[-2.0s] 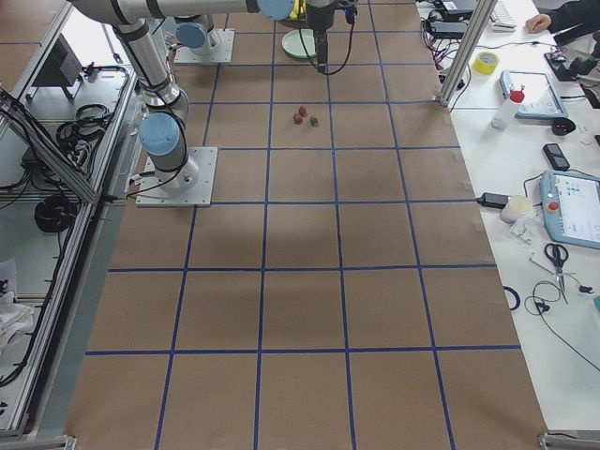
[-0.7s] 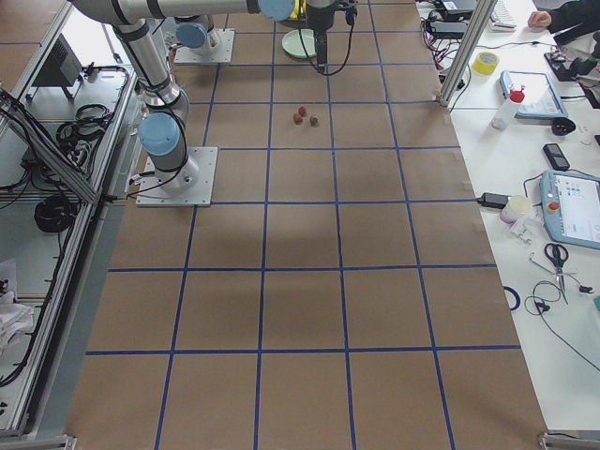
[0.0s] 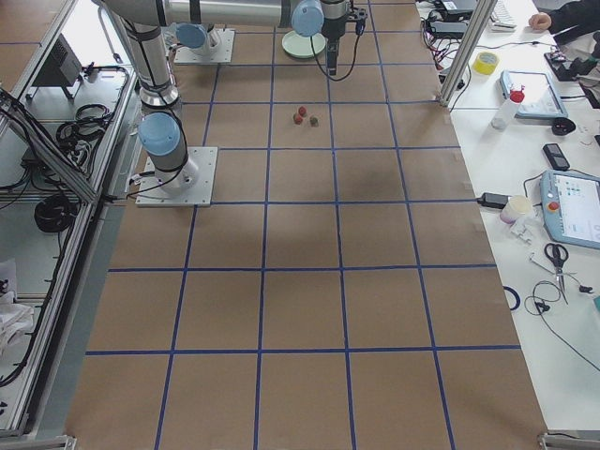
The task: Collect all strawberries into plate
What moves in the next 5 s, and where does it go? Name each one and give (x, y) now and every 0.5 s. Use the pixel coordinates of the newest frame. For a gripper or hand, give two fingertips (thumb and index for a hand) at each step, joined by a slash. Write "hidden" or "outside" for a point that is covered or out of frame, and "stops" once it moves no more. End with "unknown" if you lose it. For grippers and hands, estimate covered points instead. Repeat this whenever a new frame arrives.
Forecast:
red strawberry: (302, 111) (302, 111) (302, 111) (302, 111) (302, 111) (302, 110) (305, 102) (308, 95) (311, 88) (312, 82) (313, 80)
robot's right gripper: (335, 57)/(333, 74) (326, 75)/(321, 91) (316, 91)/(312, 106) (311, 99)/(307, 113) (308, 101)/(304, 114) (305, 103)/(301, 114) (303, 106)/(302, 112) (310, 100)/(308, 105) (312, 83)/(310, 88) (314, 77)/(312, 83) (314, 75)/(311, 85)

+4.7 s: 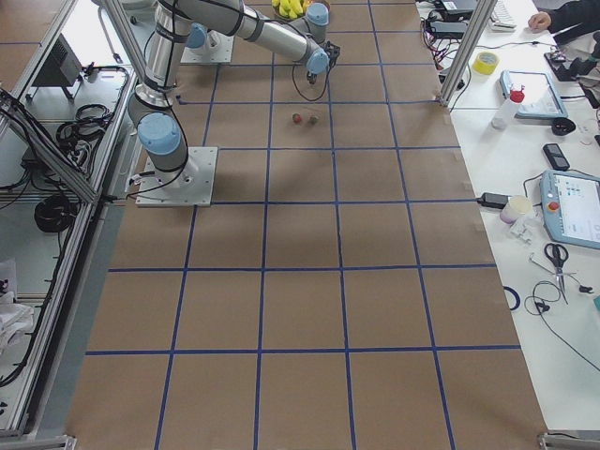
dark red strawberry with green top: (313, 121) (313, 121) (313, 121) (313, 121) (313, 121) (313, 116) (311, 105) (311, 96) stops
robot's right gripper: (314, 77)/(312, 83) (316, 73)/(310, 87) (324, 79)/(320, 95) (318, 103)/(314, 117) (313, 113)/(310, 125) (314, 117)/(312, 122) (313, 101)/(311, 107) (311, 93)/(309, 98) (313, 89)/(310, 97) (314, 86)/(309, 101) (305, 104)/(301, 119)

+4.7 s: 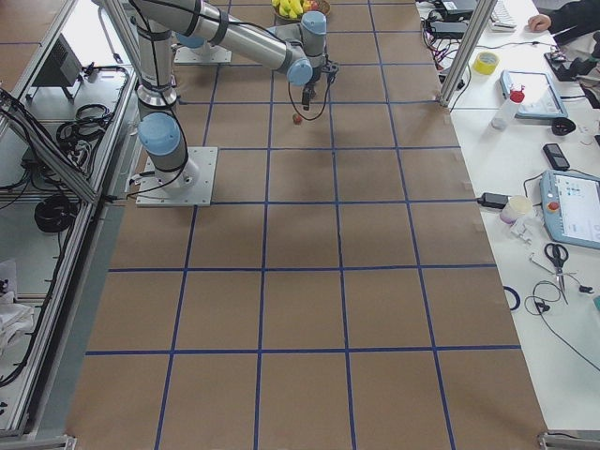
red strawberry: (297, 118) (297, 118) (297, 118) (299, 105) (302, 87) (305, 83) stops
human hand: (529, 23)/(532, 29) (528, 23)/(531, 28) (526, 22)/(530, 27) (526, 23)/(530, 28) (527, 24)/(530, 29) (547, 26)/(552, 32) (568, 27)/(576, 35) outside outside outside outside
robot's right gripper: (310, 94)/(306, 109) (302, 110)/(297, 124) (300, 115)/(298, 124) (304, 107)/(302, 112) (307, 83)/(305, 88) (308, 81)/(307, 86) (310, 79)/(307, 88) (317, 68)/(312, 83) (335, 63)/(332, 79) (342, 49)/(342, 68) (345, 48)/(345, 67)

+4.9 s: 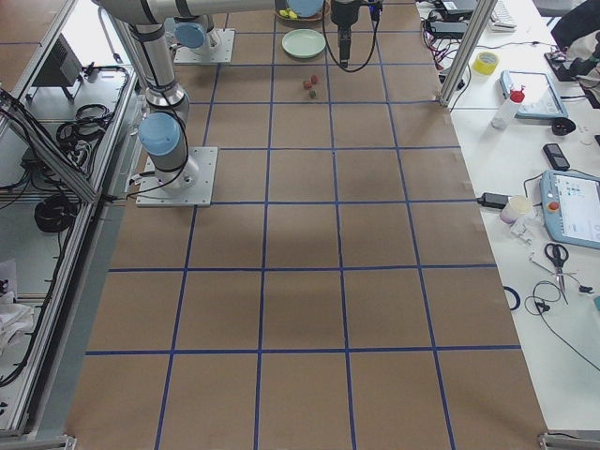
red strawberry: (314, 80) (314, 80) (314, 80) (314, 80) (314, 80) (314, 80) (314, 80) (314, 59) (315, 38) (312, 33) (308, 35)
robot's left gripper: outside/(311, 6) (312, 19)/(317, 30) (311, 41)/(319, 51) (314, 58)/(322, 68) (312, 67)/(320, 76) (310, 72)/(317, 80) (312, 76)/(315, 79) (317, 61)/(319, 65) (314, 31)/(316, 36) (307, 28)/(308, 32) (305, 31)/(306, 36)

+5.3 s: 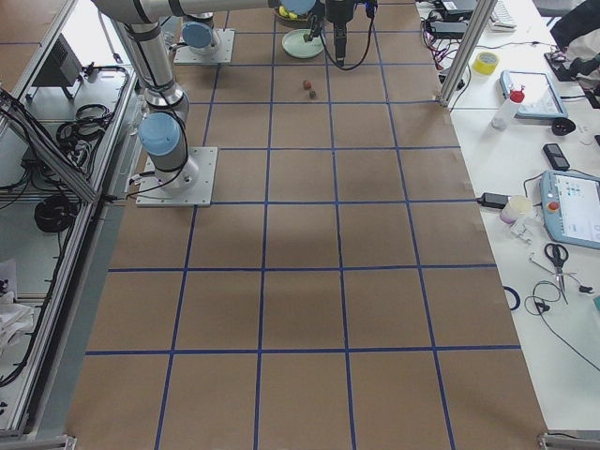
red strawberry: (307, 84) (307, 84) (307, 84) (307, 84) (307, 83) (307, 82) (308, 68) (312, 42) (314, 33) (317, 38) (319, 42)
robot's left gripper: (305, 28)/(308, 38) (305, 33)/(312, 46) (304, 51)/(315, 63) (298, 64)/(308, 75) (299, 72)/(310, 84) (299, 77)/(307, 87) (309, 70)/(312, 75) (312, 40)/(314, 45) (306, 23)/(307, 28) (303, 25)/(305, 32) (312, 21)/(320, 33)

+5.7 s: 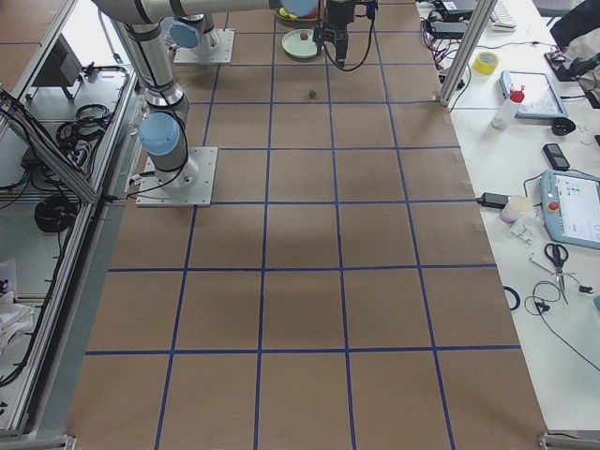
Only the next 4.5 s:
dark red strawberry with green top: (312, 94) (312, 94) (314, 88) (316, 80) (319, 73) (315, 46) (313, 40) stops
robot's left gripper: (318, 55)/(335, 61) (313, 75)/(331, 82) (309, 85)/(325, 92) (312, 88)/(317, 91) (318, 70)/(321, 73) (312, 41)/(314, 46) (303, 31)/(304, 37) (308, 19)/(312, 34) (320, 4)/(326, 17) outside

